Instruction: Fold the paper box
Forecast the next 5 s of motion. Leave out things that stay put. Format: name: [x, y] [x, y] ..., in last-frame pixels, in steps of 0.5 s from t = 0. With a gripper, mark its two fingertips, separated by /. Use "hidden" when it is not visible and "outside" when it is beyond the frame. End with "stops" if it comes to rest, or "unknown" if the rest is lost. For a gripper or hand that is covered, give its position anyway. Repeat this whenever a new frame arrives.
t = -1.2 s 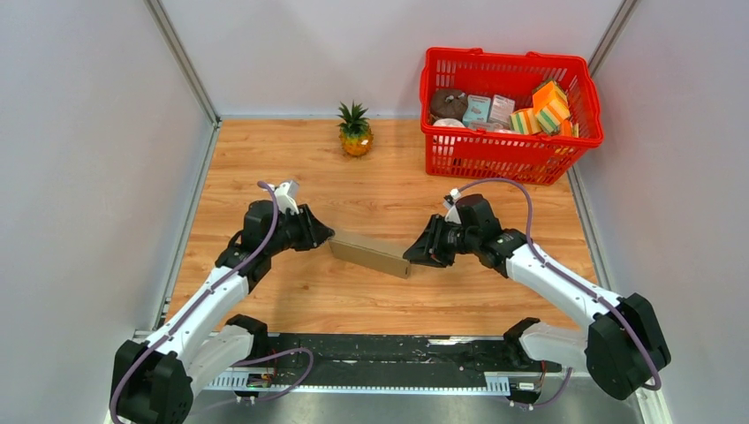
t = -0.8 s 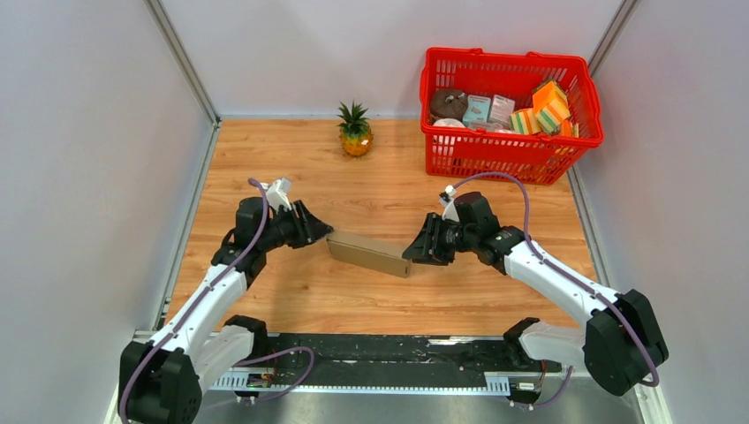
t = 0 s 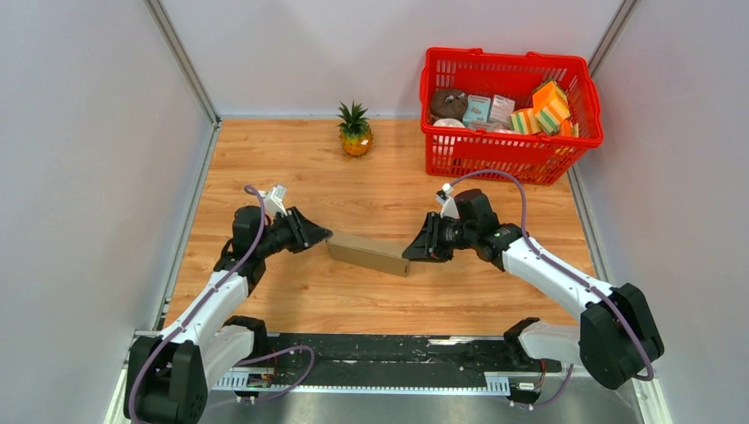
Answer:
brown cardboard box: [369, 254] [366, 257] [365, 257] [364, 258] [364, 258] [364, 258] [372, 256] [380, 254] [384, 254] [409, 250] [417, 250]
robot's left gripper: [327, 234]/[331, 232] [321, 240]/[328, 237] [321, 247]/[327, 245] [319, 251]/[327, 247] [320, 251]/[322, 250] [320, 255]/[322, 254] [324, 262]/[328, 260] [315, 259]/[328, 254] [345, 255]/[356, 253] [371, 260]/[382, 258] [372, 245]/[383, 242]
robot's right gripper: [404, 255]/[409, 257] [404, 251]/[408, 253] [403, 250]/[406, 252] [402, 249]/[406, 250] [402, 249]/[406, 250] [403, 254]/[406, 255] [405, 284]/[415, 288] [409, 273]/[427, 277] [417, 266]/[436, 269] [434, 248]/[455, 253] [450, 223]/[482, 232]

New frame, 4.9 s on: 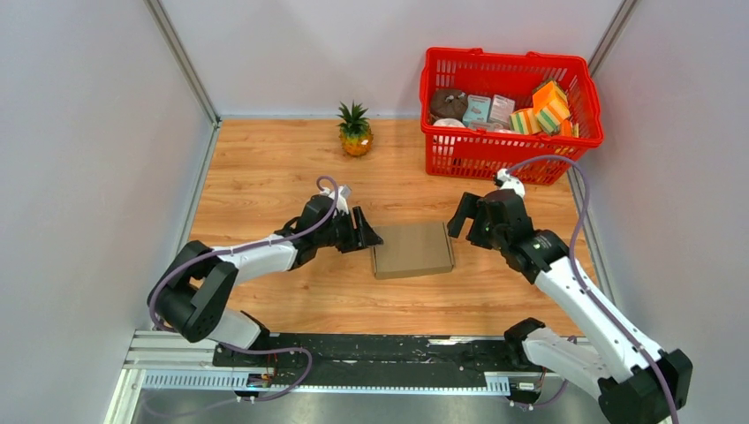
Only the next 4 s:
brown cardboard box: [412, 249] [436, 252] [484, 248] [501, 246] [497, 246] [505, 245] [533, 244] [543, 242] [542, 242]
robot's left gripper: [370, 245]/[382, 242] [396, 253]/[404, 251] [451, 246]/[458, 244] [488, 246]/[496, 244] [452, 237]/[468, 236] [453, 252]/[462, 250] [494, 253]/[501, 250] [513, 248]/[520, 245] [457, 246]/[468, 244]
robot's right gripper: [449, 225]/[482, 234] [455, 226]/[488, 233] [461, 223]/[494, 230] [464, 225]/[498, 232] stops

